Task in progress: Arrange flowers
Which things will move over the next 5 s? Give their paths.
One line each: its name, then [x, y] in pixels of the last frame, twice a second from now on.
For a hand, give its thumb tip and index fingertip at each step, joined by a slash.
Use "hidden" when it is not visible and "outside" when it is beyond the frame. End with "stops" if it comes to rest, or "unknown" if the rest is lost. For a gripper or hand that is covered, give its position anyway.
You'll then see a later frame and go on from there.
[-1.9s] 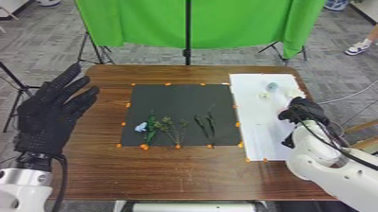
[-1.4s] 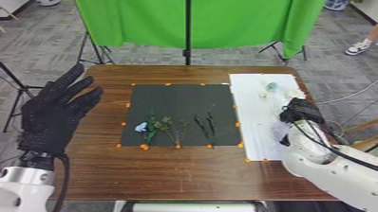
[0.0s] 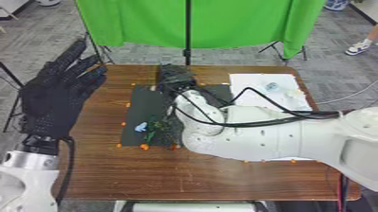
pink flower head: [156, 89] [155, 98] [154, 107] [155, 111] stops
left robot hand: [105, 78]/[105, 68] [107, 76]/[107, 65] [110, 73]/[110, 61] [111, 74]/[110, 62] [110, 77]/[109, 65] [109, 79]/[109, 68] [110, 80]/[110, 69] [110, 80]/[110, 69] [112, 79]/[113, 70] [112, 80]/[114, 71] [108, 84]/[110, 76]
right robot hand: [163, 94]/[158, 89] [161, 102]/[155, 97] [160, 110]/[153, 105] [160, 113]/[152, 108] [161, 114]/[152, 108] [162, 115]/[152, 108] [164, 116]/[156, 109] [162, 117]/[155, 113] [161, 117]/[154, 112] [161, 117]/[154, 112] [162, 113]/[154, 107]

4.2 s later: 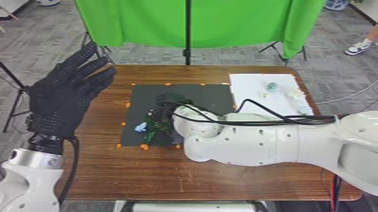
pale blue flower head: [304, 110] [304, 110] [304, 110] hidden hidden [304, 110] [304, 110] hidden hidden hidden [218, 90]
left robot hand: [112, 79]/[114, 70] [112, 80]/[114, 72] [104, 87]/[106, 79] [95, 96]/[97, 86] [91, 100]/[91, 90] [92, 102]/[91, 92] [93, 105]/[92, 95] [96, 106]/[96, 96] [97, 106]/[97, 97] [96, 104]/[96, 95] [95, 96]/[96, 87]
right robot hand: [161, 117]/[154, 112] [161, 117]/[155, 111] [163, 110]/[152, 103] [208, 94]/[195, 83] [271, 93]/[259, 80] [305, 105]/[296, 94] [308, 113]/[300, 108] [306, 115]/[299, 111] [305, 113]/[299, 108] [283, 104]/[277, 99] [222, 95]/[216, 88]

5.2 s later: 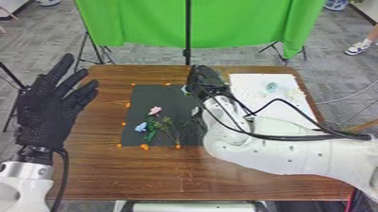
pale blue flower head: [188, 90] hidden hidden hidden hidden [161, 120] stops
left robot hand: [96, 92]/[97, 82] [97, 85]/[96, 75] [98, 84]/[97, 74] [99, 85]/[98, 75] [99, 87]/[99, 77] [97, 90]/[97, 80] [96, 93]/[96, 83] [95, 97]/[96, 87] [97, 98]/[98, 89] [97, 98]/[98, 89] [92, 98]/[93, 89]
right robot hand: [193, 95]/[187, 88] [170, 114]/[164, 108] [165, 118]/[159, 113] [164, 120]/[157, 115] [165, 120]/[157, 113] [168, 118]/[157, 110] [212, 105]/[202, 98] [266, 89]/[258, 84] [270, 99]/[262, 97] [266, 102]/[259, 101] [264, 103]/[257, 100]

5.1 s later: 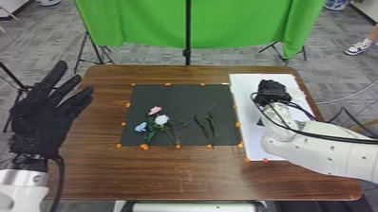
small white flower head: hidden [204, 92] [182, 115] [180, 120] [179, 121] [178, 124] stops
left robot hand: [92, 98]/[92, 89] [83, 104]/[83, 94] [87, 101]/[87, 91] [91, 103]/[92, 94] [92, 103]/[92, 93] [92, 104]/[92, 94] stops
right robot hand: [263, 104]/[257, 100] [209, 97]/[203, 92] [185, 118]/[180, 113] [184, 122]/[178, 117] [184, 123]/[175, 117] [184, 124]/[173, 118] [204, 107]/[191, 99] [273, 81]/[261, 73] [299, 92]/[290, 87] [299, 101]/[293, 100] [297, 100]/[290, 97]

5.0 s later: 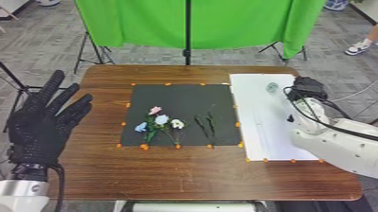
large white flower head: [292, 94] [239, 83] [208, 89] [195, 103] [195, 104] [194, 107] stops
right robot hand: [297, 100]/[290, 97] [245, 92]/[239, 88] [214, 97]/[208, 92] [201, 108]/[196, 102] [201, 108]/[195, 102] [202, 109]/[195, 100] [204, 108]/[196, 97] [248, 85]/[240, 78] [271, 83]/[263, 83] [274, 91]/[268, 93] [273, 91]/[267, 88]

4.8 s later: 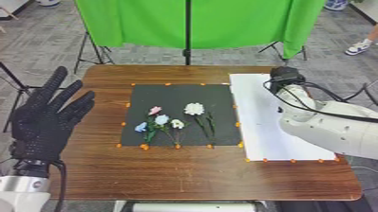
left robot hand: [93, 103]/[93, 93] [93, 104]/[93, 95] [95, 104]/[96, 95] [98, 105]/[98, 95] [99, 105]/[99, 95] [99, 106]/[99, 96] [97, 109]/[99, 99] [86, 115]/[88, 106] [92, 120]/[94, 112] [97, 118]/[99, 110] [99, 118]/[100, 110]
right robot hand: [278, 91]/[272, 89] [266, 90]/[260, 87] [246, 100]/[241, 96] [226, 111]/[221, 105] [219, 116]/[213, 111] [217, 117]/[210, 112] [221, 115]/[207, 107] [223, 113]/[207, 101] [266, 105]/[255, 99] [274, 102]/[262, 96] [269, 107]/[257, 101]

